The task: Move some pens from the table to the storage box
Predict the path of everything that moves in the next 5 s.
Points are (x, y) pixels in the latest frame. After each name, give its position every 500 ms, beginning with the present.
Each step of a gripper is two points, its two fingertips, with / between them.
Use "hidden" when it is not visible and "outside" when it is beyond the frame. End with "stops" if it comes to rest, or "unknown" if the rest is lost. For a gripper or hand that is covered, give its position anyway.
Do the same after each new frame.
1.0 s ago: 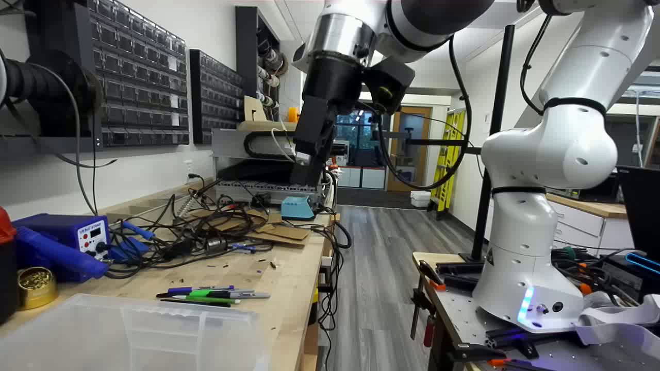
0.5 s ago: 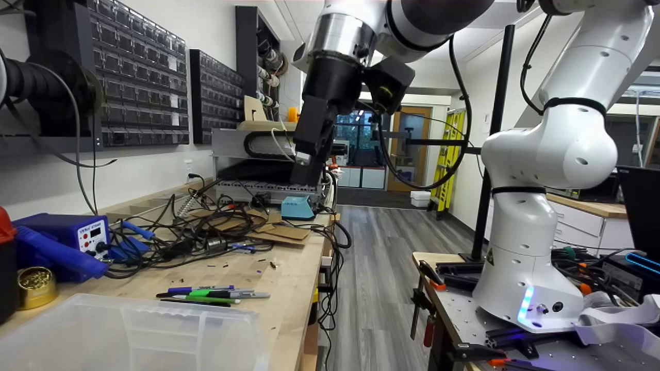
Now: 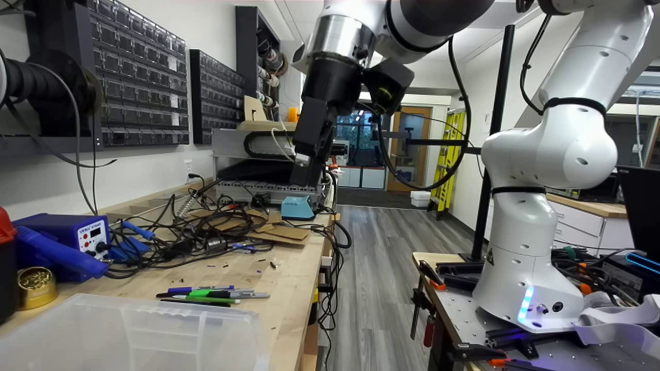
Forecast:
gripper: (308, 184)/(296, 183) (284, 188)/(268, 188) (271, 218)/(255, 231) (251, 232)/(232, 251) (245, 238)/(224, 257) (246, 243)/(225, 263) (240, 264)/(218, 288) (231, 277)/(208, 304) (233, 287)/(211, 316) (240, 293)/(219, 323) (246, 302)/(226, 331)

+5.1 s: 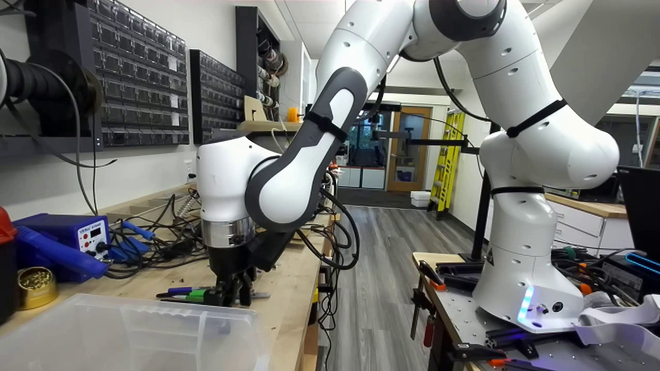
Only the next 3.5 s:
long black pen: hidden hidden (189, 294) (169, 288) (135, 280) (102, 271) (101, 317) hidden
black capped pen: hidden hidden (211, 295) (198, 289) (176, 281) (154, 272) (161, 312) hidden
gripper: (244, 304)/(226, 331) (235, 312)/(226, 323) (229, 309)/(224, 315) (207, 274)/(202, 278) (182, 249)/(175, 253) (163, 266)/(156, 270) (178, 315)/(173, 323) (194, 336)/(186, 350)

